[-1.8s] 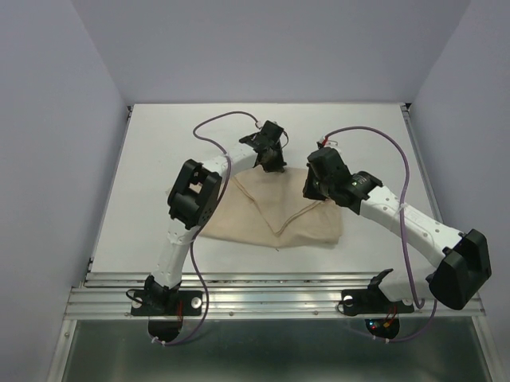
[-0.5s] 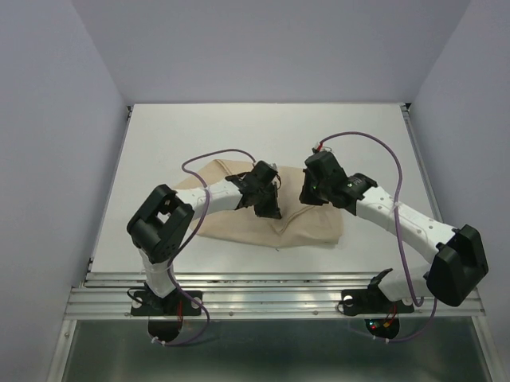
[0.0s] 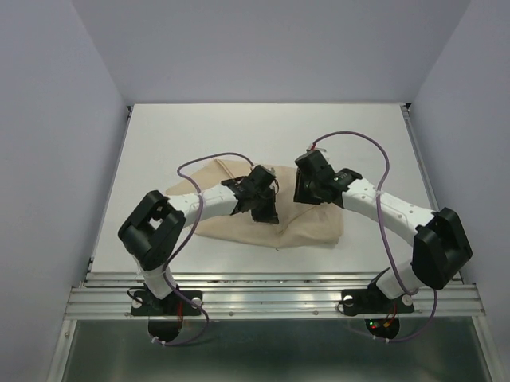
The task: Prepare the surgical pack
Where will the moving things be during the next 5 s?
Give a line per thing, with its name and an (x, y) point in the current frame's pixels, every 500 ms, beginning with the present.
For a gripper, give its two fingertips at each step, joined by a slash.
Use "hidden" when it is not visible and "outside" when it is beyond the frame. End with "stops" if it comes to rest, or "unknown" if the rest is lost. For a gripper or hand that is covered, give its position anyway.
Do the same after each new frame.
beige wrapping cloth: (261, 204) (261, 204) (261, 204) (261, 204) (261, 204) (262, 203) (270, 202) (286, 202) (294, 200) (300, 198) (305, 195)
left gripper: (278, 223)/(274, 223) (244, 216)/(240, 218) (210, 208)/(206, 212) (181, 202)/(175, 209) (182, 200)/(167, 215) (187, 191)/(178, 199) (215, 172)/(211, 176) (261, 165)/(258, 168) (279, 157)/(277, 159) (297, 152)/(295, 154) (333, 157)/(331, 159)
right gripper: (294, 200)/(300, 203) (291, 202)/(296, 205) (287, 204)/(293, 207) (284, 206)/(290, 208) (284, 206)/(290, 208) (284, 206)/(290, 208) (284, 206)/(289, 208) (282, 205)/(288, 207) (305, 191)/(310, 194) (335, 193)/(339, 197) (335, 208)/(338, 212)

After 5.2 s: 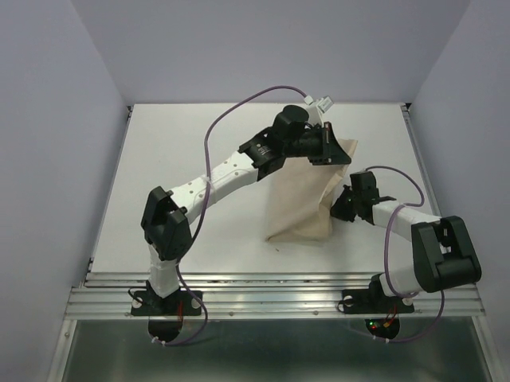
beige wrapping cloth: (306, 194) (312, 191) (312, 185) (311, 183) (308, 184) (313, 191) (315, 193) (315, 193) (317, 195) stops
left gripper: (351, 161)/(349, 163) (367, 166)/(366, 168) (365, 173)/(363, 176) (362, 170)/(360, 172) (351, 182)/(350, 184) (349, 195)/(340, 198) (304, 156)/(302, 158) (295, 186)/(293, 188) (294, 199)/(293, 201) (292, 207)/(290, 208) (276, 189)/(274, 192)
right gripper: (330, 212)/(333, 216) (324, 212)/(328, 216) (317, 209)/(323, 214) (319, 207)/(325, 217) (336, 215)/(347, 227) (360, 198)/(368, 212) (352, 186)/(357, 192) (323, 157)/(327, 161) (325, 161)/(329, 165) (310, 189)/(314, 193) (332, 171)/(336, 176)

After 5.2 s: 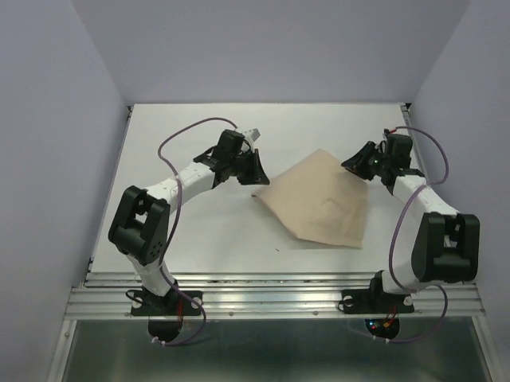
left gripper: (269, 182)/(268, 185) (265, 206)/(263, 208) (268, 210)/(265, 211) (274, 199)/(271, 200) (280, 188)/(277, 189) (279, 190)/(276, 191) (278, 195)/(275, 197) (277, 204)/(274, 205) (270, 199)/(266, 201) (264, 188)/(260, 189) (280, 184)/(276, 185)
right gripper: (341, 164)/(345, 169) (344, 171)/(348, 175) (347, 171)/(352, 175) (342, 180)/(346, 184) (336, 188)/(339, 192) (343, 196)/(346, 199) (334, 205)/(338, 208) (336, 197)/(339, 200) (339, 192)/(343, 195) (333, 187)/(337, 190) (330, 192)/(334, 196)

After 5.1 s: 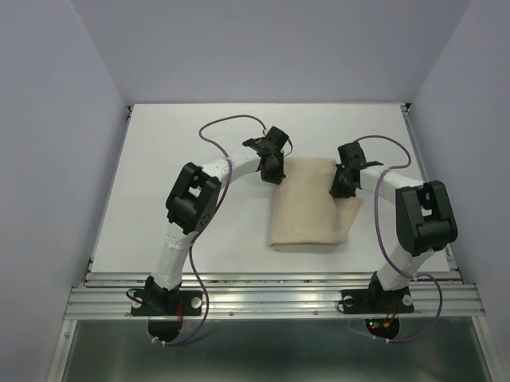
left gripper: (282, 183)/(278, 185) (271, 186)/(267, 187) (270, 209)/(267, 210) (278, 219)/(274, 221) (278, 220)/(274, 222) (273, 225)/(269, 227) (272, 217)/(268, 219) (273, 203)/(268, 204) (271, 188)/(267, 189) (258, 168)/(253, 170) (273, 165)/(269, 166)
right gripper: (330, 193)/(333, 197) (333, 193)/(336, 196) (331, 215)/(334, 219) (329, 224)/(332, 227) (327, 227)/(330, 230) (327, 236)/(330, 239) (333, 225)/(336, 227) (340, 205)/(343, 207) (344, 185)/(348, 188) (332, 168)/(336, 171) (325, 169)/(328, 174)

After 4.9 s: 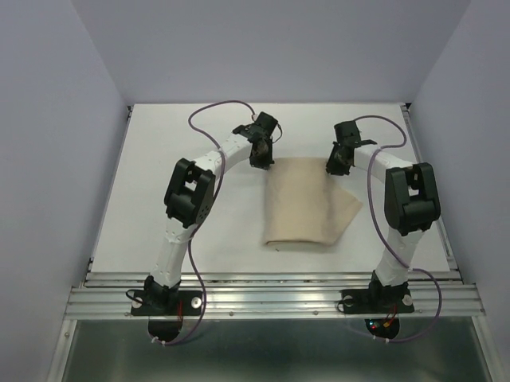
beige wrapping cloth: (307, 202) (304, 201) (305, 201) (293, 201) (271, 207) (268, 207) (268, 206) (268, 204) (268, 202) (265, 199) (258, 198)
left gripper: (269, 168)/(265, 169) (280, 157)/(276, 158) (261, 150)/(257, 151) (265, 161)/(260, 162) (285, 180)/(280, 181) (295, 199)/(280, 198) (291, 207)/(283, 206) (288, 207)/(284, 206) (287, 208)/(283, 207) (284, 204)/(281, 204) (280, 198)/(276, 197)
right gripper: (326, 169)/(329, 174) (324, 169)/(328, 173) (355, 169)/(358, 173) (314, 197)/(317, 200) (311, 197)/(315, 200) (334, 198)/(338, 202) (331, 202)/(336, 206) (328, 206)/(332, 209) (321, 206)/(325, 210) (305, 208)/(310, 212) (289, 206)/(293, 210)

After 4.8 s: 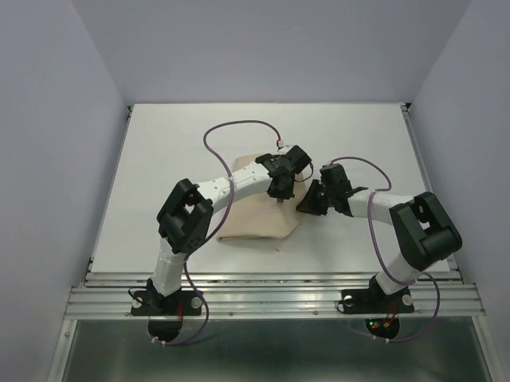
beige wrapping cloth: (261, 198) (253, 197) (253, 194) (257, 196) (257, 196) (257, 196) (254, 196) (253, 196) (254, 196) (250, 195) (245, 195)
left gripper: (282, 201)/(279, 200) (277, 194)/(273, 193) (272, 186)/(268, 186) (274, 189)/(270, 189) (274, 189)/(270, 189) (273, 190)/(269, 190) (273, 191)/(269, 191) (273, 191)/(269, 191) (272, 191)/(268, 191) (269, 190)/(265, 190) (265, 189)/(261, 189)
right gripper: (296, 208)/(301, 213) (280, 204)/(284, 208) (279, 198)/(282, 203) (281, 181)/(285, 185) (284, 165)/(288, 168) (297, 173)/(302, 177) (284, 200)/(288, 204) (279, 217)/(283, 221) (298, 202)/(302, 206) (286, 200)/(289, 204) (273, 198)/(276, 203)

